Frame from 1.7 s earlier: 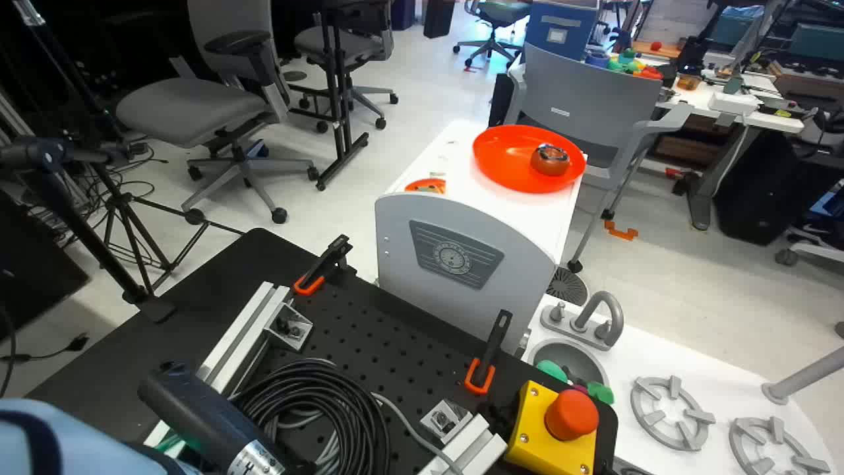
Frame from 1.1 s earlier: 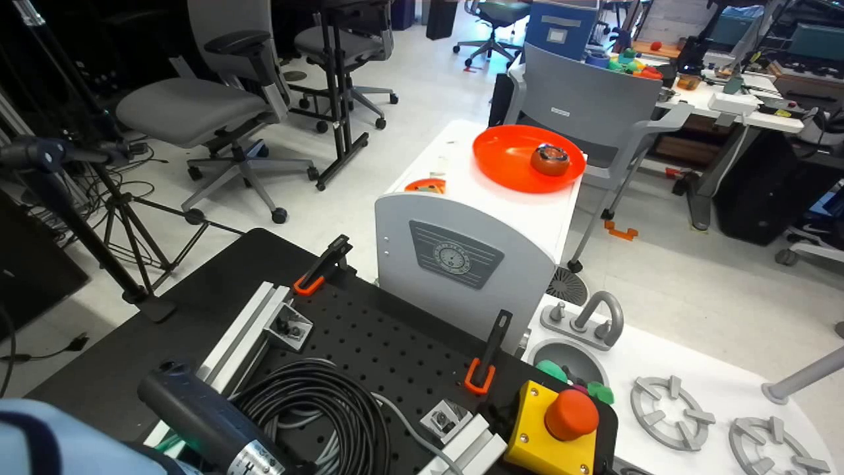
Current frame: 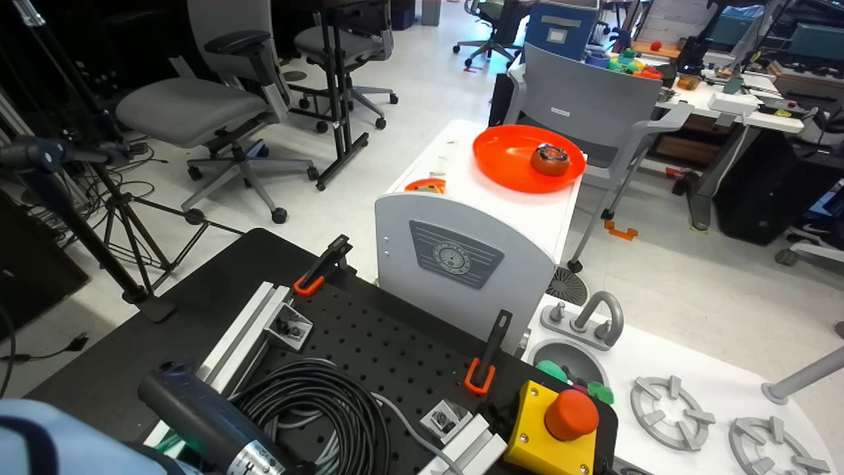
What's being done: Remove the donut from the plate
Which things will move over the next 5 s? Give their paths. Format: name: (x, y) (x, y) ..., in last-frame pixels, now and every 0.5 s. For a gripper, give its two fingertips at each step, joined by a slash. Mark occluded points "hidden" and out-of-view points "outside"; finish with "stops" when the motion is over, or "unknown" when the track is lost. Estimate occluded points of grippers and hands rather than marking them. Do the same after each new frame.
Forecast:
gripper: (506, 42)/(411, 11) (576, 25)/outside (624, 28)/(528, 8) (654, 26)/(558, 14) (650, 13)/outside (650, 7)/outside (648, 9)/outside (641, 12)/outside (639, 18)/outside (615, 46)/(548, 26) (620, 70)/(553, 57)

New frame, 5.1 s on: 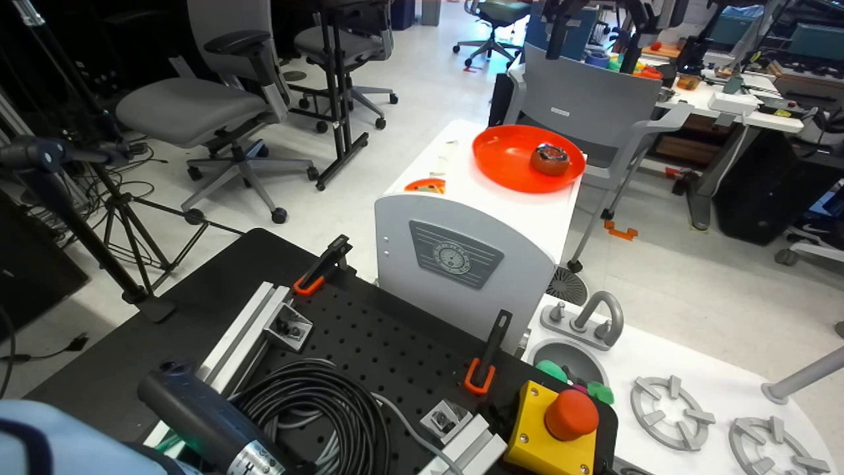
gripper: (624, 73)/(556, 62) (626, 69)/(558, 61) (621, 67)/(557, 59) (610, 92)/(549, 84) (599, 114)/(539, 106) (594, 125)/(534, 117) (598, 125)/(537, 117) (594, 137)/(532, 130) stops

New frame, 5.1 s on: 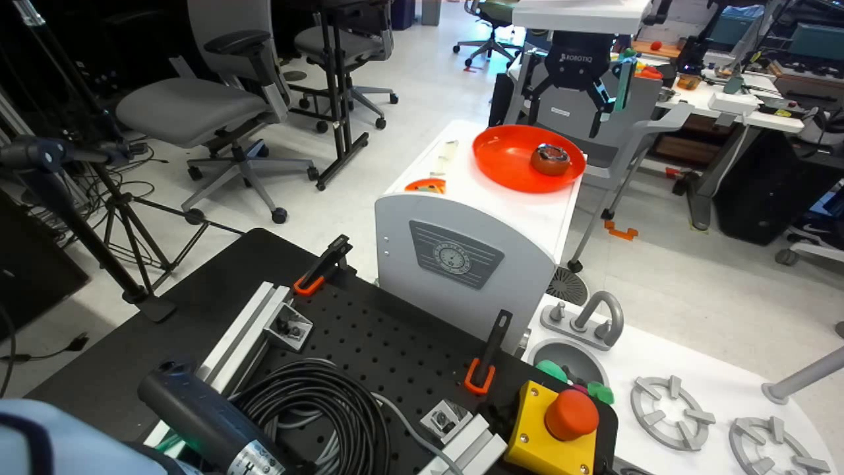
gripper: (590, 137)/(534, 126) (588, 145)/(532, 135) (591, 146)/(534, 136) (585, 150)/(528, 140) (584, 152)/(527, 142) (582, 149)/(527, 138) (577, 149)/(525, 136) (584, 151)/(532, 138) (570, 160)/(520, 146) stops

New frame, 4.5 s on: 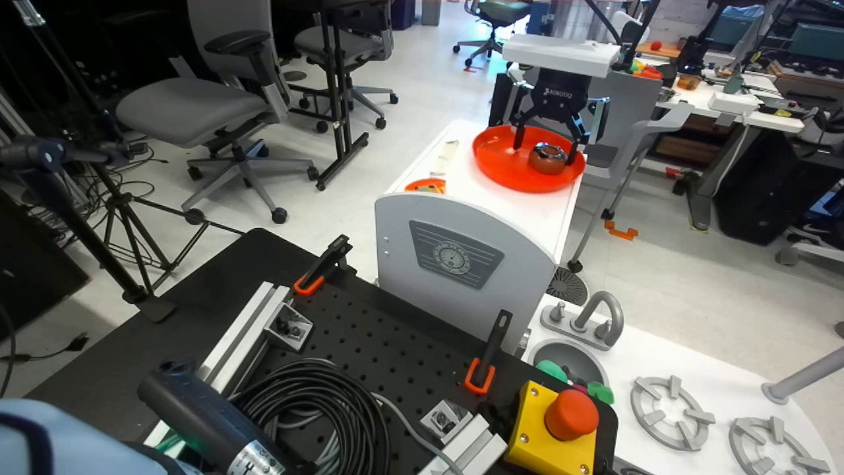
brown toy donut: (547, 158) (545, 157) (542, 155) (537, 153) (529, 150) (521, 147) (517, 144) (512, 143) (501, 144) (491, 149) (477, 153)
gripper: (567, 164)/(518, 150) (565, 163)/(521, 151) (560, 163)/(526, 154) (558, 162)/(525, 152) (545, 158)/(514, 148) (539, 156)/(509, 146) (537, 151)/(507, 140) (532, 153)/(502, 139) (520, 154)/(491, 140) (512, 159)/(483, 145) (498, 164)/(469, 149)

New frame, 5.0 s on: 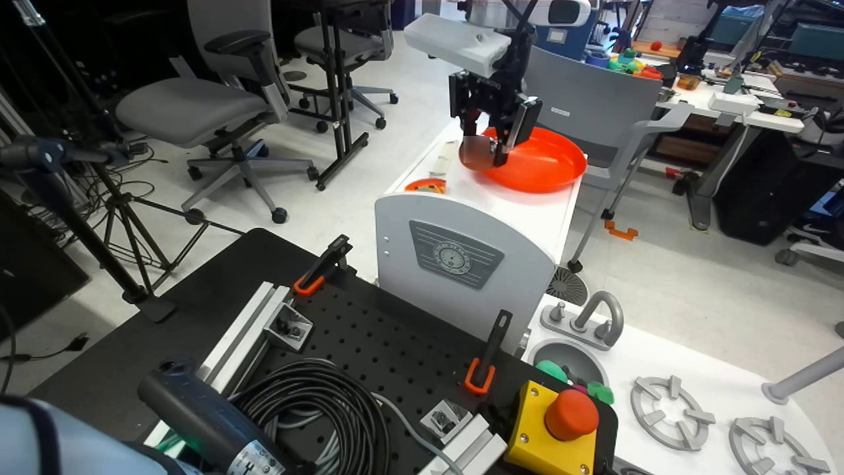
brown toy donut: (477, 153) (483, 154) (488, 157) (486, 165) (485, 173) (485, 172) (483, 175) (480, 180) (482, 186) (487, 192) (488, 193)
gripper: (498, 164)/(469, 149) (495, 172)/(467, 154) (510, 169)/(483, 152) (511, 174)/(484, 159) (506, 185)/(477, 171) (507, 182)/(477, 169) (506, 184)/(476, 170) (501, 191)/(471, 177) (507, 190)/(464, 171) (507, 188)/(463, 169) (508, 169)/(464, 147)

